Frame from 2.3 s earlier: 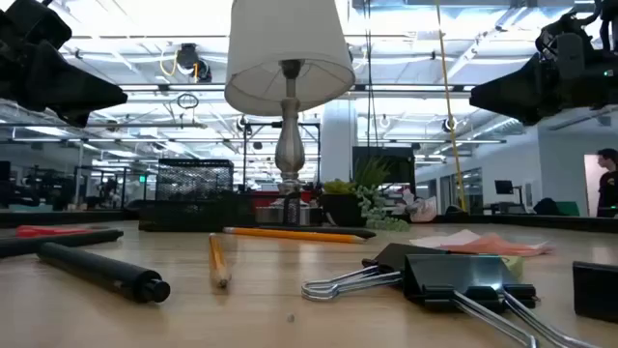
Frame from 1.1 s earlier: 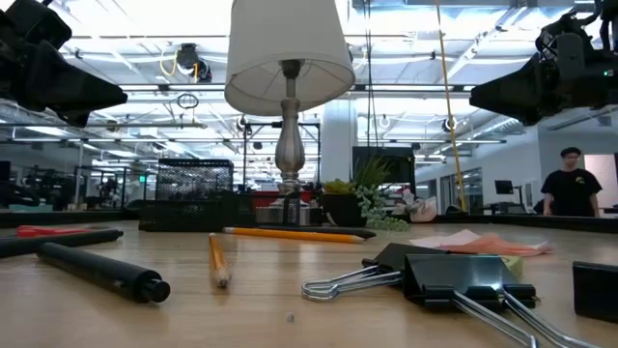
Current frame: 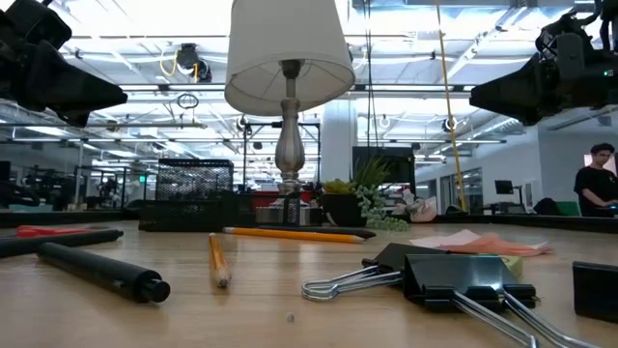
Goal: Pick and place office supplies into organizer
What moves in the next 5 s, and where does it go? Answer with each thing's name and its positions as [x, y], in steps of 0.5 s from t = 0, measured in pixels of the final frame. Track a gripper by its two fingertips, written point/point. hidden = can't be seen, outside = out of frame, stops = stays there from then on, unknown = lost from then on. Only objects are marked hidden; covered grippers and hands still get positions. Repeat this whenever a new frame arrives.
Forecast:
robot's left gripper: [125, 97]/[120, 92] [125, 97]/[120, 92] [125, 97]/[120, 92] [125, 97]/[120, 92] [125, 97]/[120, 92] [125, 98]/[120, 93] [125, 98]/[120, 93] [125, 97]/[120, 92] [125, 94]/[120, 89] [125, 92]/[121, 87] [127, 82]/[123, 75]
robot's right gripper: [470, 96]/[469, 102] [468, 85]/[468, 99] [468, 130]/[468, 136] [447, 86]/[446, 87] [383, 131]/[385, 139] [332, 165]/[342, 168] [347, 197]/[357, 192] [349, 230]/[357, 224] [349, 237]/[358, 232] [353, 242]/[362, 237] [356, 244]/[360, 241]

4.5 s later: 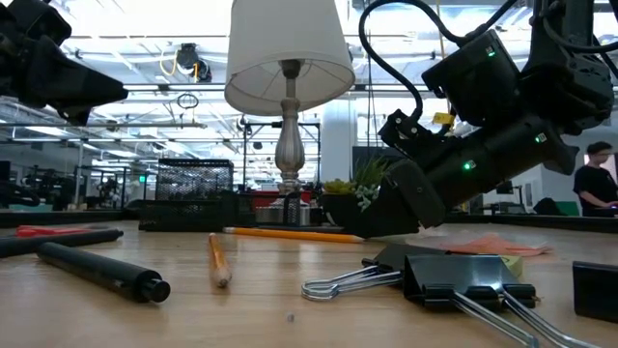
slim black pen: [317, 232] [317, 232] [317, 232] [310, 216] [298, 188] [269, 121] [257, 111] [244, 102] [240, 98] [240, 98] [242, 103]
robot's left gripper: [125, 92]/[121, 87] [127, 82]/[123, 75] [130, 18]/[126, 9] [131, 20]/[126, 11] [131, 26]/[127, 17] [137, 46]/[130, 26] [158, 88]/[153, 56] [173, 86]/[168, 59] [199, 91]/[196, 66] [210, 89]/[209, 77] [214, 91]/[214, 81]
robot's right gripper: [353, 242]/[362, 237] [356, 244]/[360, 241] [353, 243]/[354, 242] [341, 227]/[342, 227] [323, 191]/[325, 192] [282, 116]/[284, 119] [258, 99]/[260, 103] [260, 104]/[262, 107] [260, 108]/[262, 111] stops

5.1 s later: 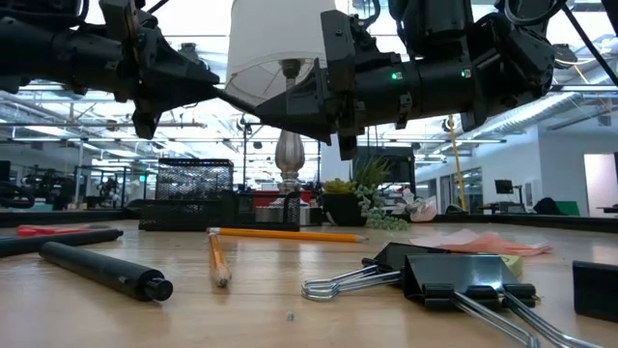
slim black pen: [242, 104] [242, 105] [241, 102] [231, 121] [211, 115] [193, 115] [185, 129] [186, 149] [187, 169] [187, 181] [187, 181]
robot's left gripper: [215, 92]/[215, 81] [215, 84]/[215, 79] [215, 76]/[214, 71] [213, 97]/[213, 93] [207, 94]/[208, 90] [177, 101]/[178, 99] [177, 86]/[178, 84] [176, 115]/[180, 114] [180, 130]/[183, 128] [169, 137]/[171, 134] [161, 127]/[162, 123]
robot's right gripper: [259, 112]/[260, 115] [258, 112]/[261, 116] [260, 113]/[264, 118] [259, 115]/[267, 125] [259, 129]/[273, 145] [259, 132]/[274, 148] [260, 134]/[274, 149] [261, 139]/[275, 153] [267, 156]/[281, 165] [278, 183]/[290, 178] [253, 157]/[265, 156]

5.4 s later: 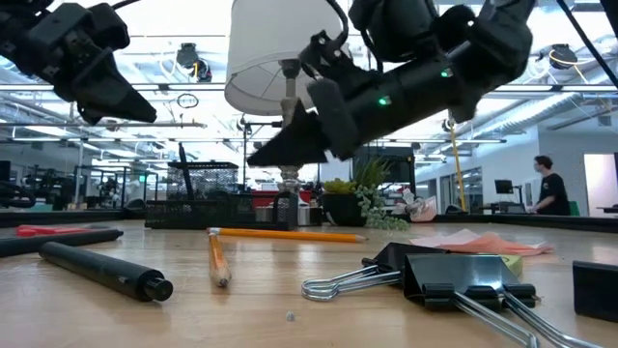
yellow pencil: [288, 235] [288, 235] [288, 235] [282, 235] [270, 229] [263, 227] [262, 236] stops
robot's right gripper: [252, 164]/[262, 164] [311, 224]/[321, 220] [325, 240]/[334, 235] [331, 241]/[333, 240] [314, 223]/[315, 223] [308, 211]/[309, 211] [309, 211]/[309, 211] [318, 222]/[331, 224] [311, 264]/[324, 260] [330, 285]/[340, 279] [339, 294]/[345, 285]

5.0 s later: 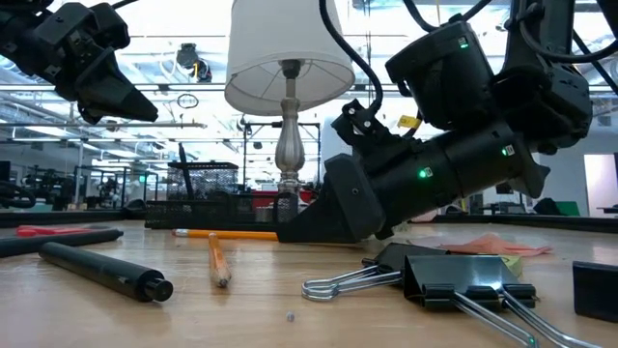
yellow pencil: [262, 236] [264, 236] [271, 236] [274, 223] [271, 181] [263, 132] [247, 102] [232, 87] [227, 83] stops
robot's left gripper: [156, 116]/[155, 111] [156, 116]/[155, 111] [155, 117]/[155, 112] [158, 110]/[158, 105] [162, 107]/[161, 96] [167, 92]/[159, 70] [160, 69]/[142, 43] [177, 62]/[157, 33] [177, 68]/[159, 41] [174, 61]/[167, 51] [172, 59]/[169, 54]
robot's right gripper: [339, 294]/[345, 285] [337, 291]/[340, 287] [331, 272]/[332, 271] [307, 233]/[308, 233] [296, 193]/[298, 193] [276, 124]/[277, 125] [271, 109]/[272, 110] [247, 98]/[248, 99] [247, 91]/[248, 93] stops

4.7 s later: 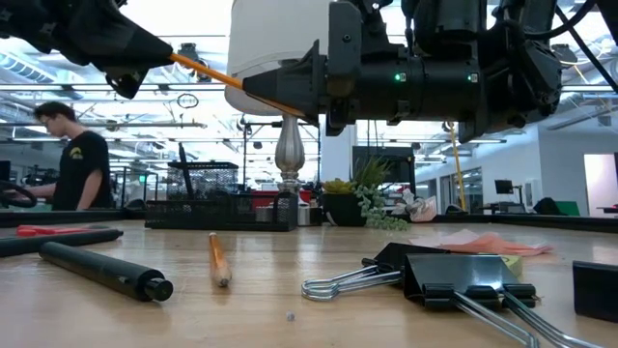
slim black pen: [187, 181] [187, 181] [187, 181] [187, 181] [187, 181] [187, 181] [188, 182] [193, 186] [201, 190] stops
yellow pencil: [230, 81] [230, 81] [234, 87] [230, 91] [214, 94] [196, 108] [182, 127] [175, 169] stops
robot's left gripper: [172, 58]/[169, 54] [173, 58]/[172, 56] [179, 62]/[178, 59] [189, 69]/[188, 67] [176, 73]/[177, 72] [157, 80]/[158, 79] [164, 91]/[165, 91] [174, 119]/[178, 117] [178, 114]/[181, 111] [180, 83]/[180, 77] [141, 68]/[132, 57]
robot's right gripper: [246, 87]/[247, 89] [245, 84]/[248, 88] [249, 88]/[254, 95] [288, 142]/[293, 146] [292, 144]/[297, 149] [291, 141]/[296, 146] [291, 136]/[296, 141] [291, 136]/[296, 141] [288, 126]/[291, 135] [289, 145]/[292, 153] [298, 79]/[303, 81]

